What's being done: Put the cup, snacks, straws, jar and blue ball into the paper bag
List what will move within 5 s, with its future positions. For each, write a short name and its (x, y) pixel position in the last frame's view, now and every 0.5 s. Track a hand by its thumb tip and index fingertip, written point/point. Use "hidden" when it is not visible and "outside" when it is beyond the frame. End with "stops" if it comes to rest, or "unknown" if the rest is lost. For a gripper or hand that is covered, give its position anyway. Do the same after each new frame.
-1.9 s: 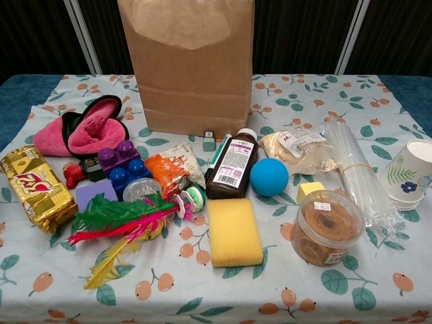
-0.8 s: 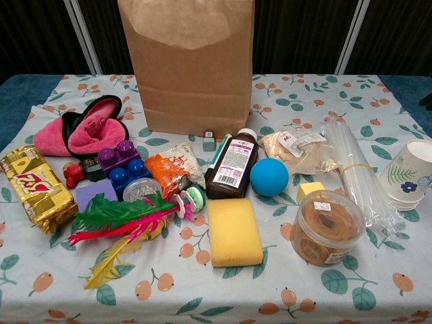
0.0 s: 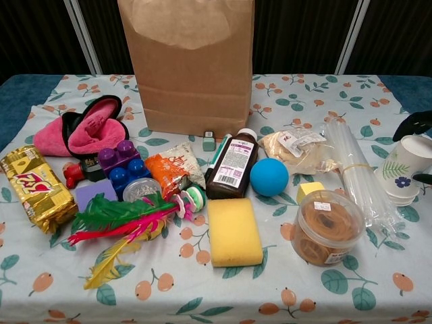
white floral paper cups: (404, 169) (404, 137) hidden hidden hidden hidden hidden hidden hidden hidden hidden
bundle of clear straws: (359, 175) (360, 166) (360, 167) stops
five-fingered robot hand: (412, 177)/(394, 140) (417, 145)/(401, 110) outside outside outside outside outside (375, 148)/(339, 76) (335, 156)/(304, 91) (315, 163)/(288, 113) (307, 163)/(287, 131)

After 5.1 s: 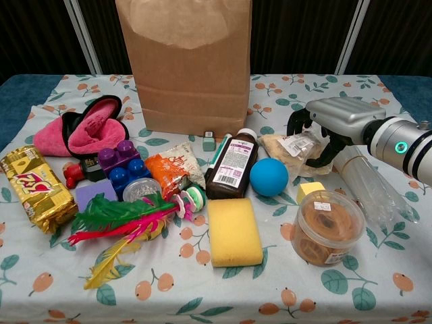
clear bag of snacks: (296, 153) (288, 81) hidden hidden hidden hidden (203, 1) (201, 2) hidden hidden hidden
five-fingered robot hand: (306, 163)/(288, 136) (300, 90)/(286, 59) outside outside outside outside outside outside outside outside outside

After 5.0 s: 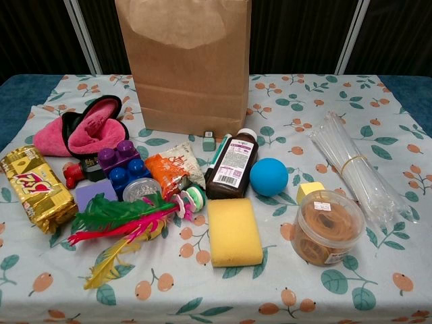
bundle of clear straws: (360, 170) (360, 170) (360, 170) (361, 170) (362, 168) (354, 159) hidden hidden hidden hidden hidden
five-fingered robot hand: outside (431, 84)/(377, 57) (416, 144)/(336, 122) (381, 165)/(312, 151) (379, 167)/(326, 157) (369, 156)/(327, 144) outside outside outside outside outside

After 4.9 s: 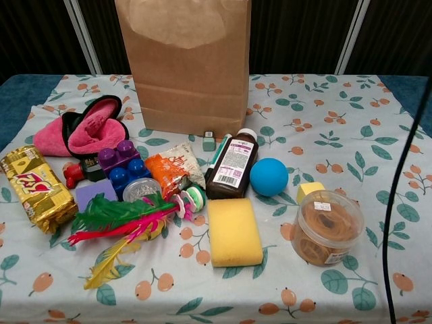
jar of rubber bands: (327, 227) (327, 227) (327, 227) (327, 227) (329, 230) (324, 217) (304, 109) hidden hidden hidden hidden
five-fingered robot hand: outside (369, 97)/(337, 15) (368, 197)/(302, 125) (366, 247)/(289, 181) (359, 254)/(291, 196) (349, 240)/(293, 190) (327, 135)/(278, 80) outside outside outside outside

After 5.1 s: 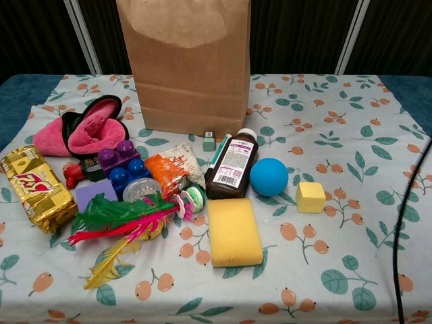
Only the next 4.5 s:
blue ball: (269, 177) (269, 177) (269, 177) (269, 177) (269, 178) (265, 157) (261, 125) hidden hidden hidden
five-fingered robot hand: outside (324, 135)/(301, 80) (298, 176)/(280, 127) (282, 194)/(267, 148) (275, 199)/(263, 157) (267, 178)/(257, 139) (260, 148)/(252, 107) outside outside outside

